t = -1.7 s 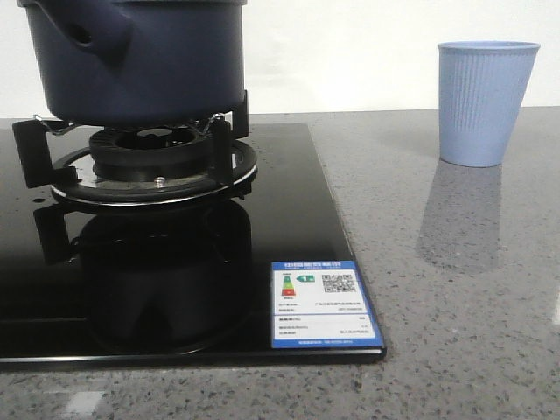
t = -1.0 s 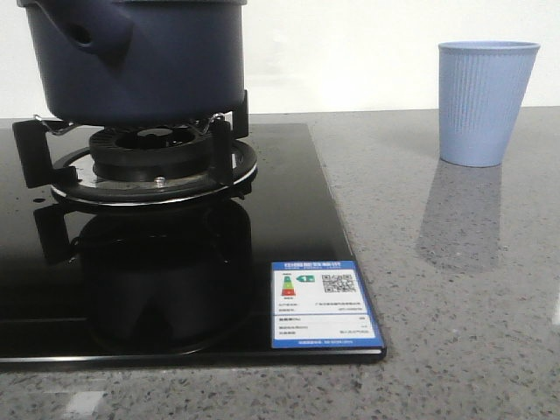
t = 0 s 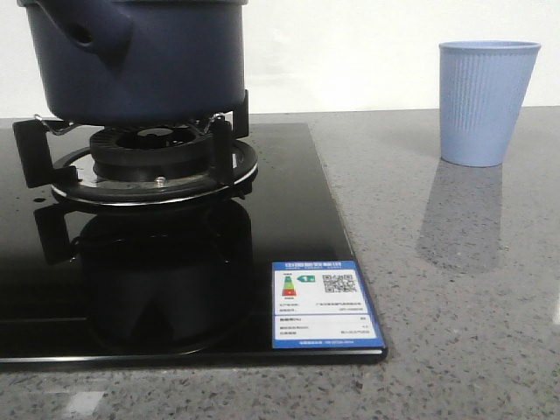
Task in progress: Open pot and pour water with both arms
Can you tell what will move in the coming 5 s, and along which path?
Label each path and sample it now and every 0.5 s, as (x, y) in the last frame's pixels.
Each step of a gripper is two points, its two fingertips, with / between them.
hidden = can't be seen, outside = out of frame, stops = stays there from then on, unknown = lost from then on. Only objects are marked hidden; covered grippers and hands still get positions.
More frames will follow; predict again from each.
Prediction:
right gripper: outside outside outside outside outside outside outside outside (557, 68)/(558, 60) (498, 86)/(532, 75) (462, 97)/(505, 84)

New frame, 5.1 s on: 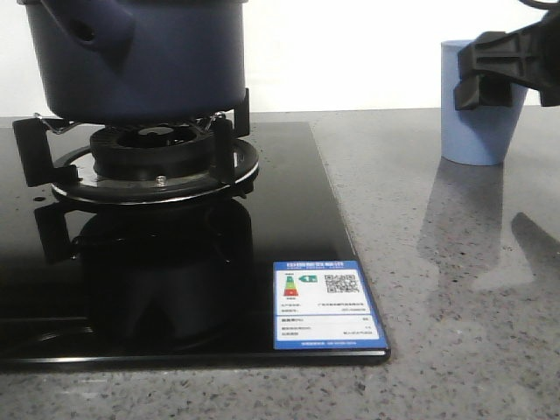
light blue ribbed cup: (483, 102) (484, 99) (485, 92) (486, 81) (454, 46) (405, 4) hidden hidden hidden hidden hidden
right gripper: (457, 99)/(501, 85) (444, 113)/(485, 97) (439, 111)/(480, 95) (440, 99)/(481, 84) (440, 91)/(481, 77) outside outside outside outside outside outside

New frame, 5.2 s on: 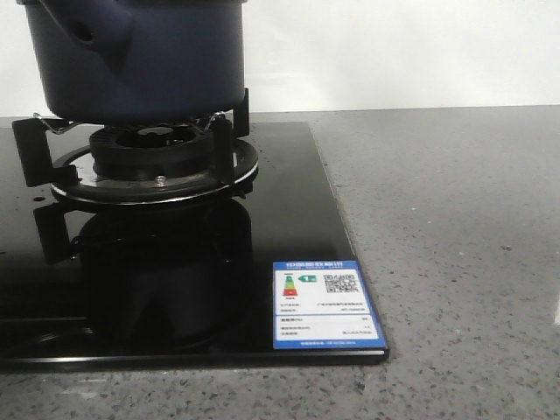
light blue ribbed cup: hidden hidden (534, 16) (491, 75) (485, 97) (497, 99) (509, 100) (514, 101) stops
right gripper: outside outside (491, 15)/(528, 10) (445, 90)/(486, 78) (444, 108)/(484, 95) (486, 94)/(515, 83) (528, 79)/(547, 71) outside outside outside outside

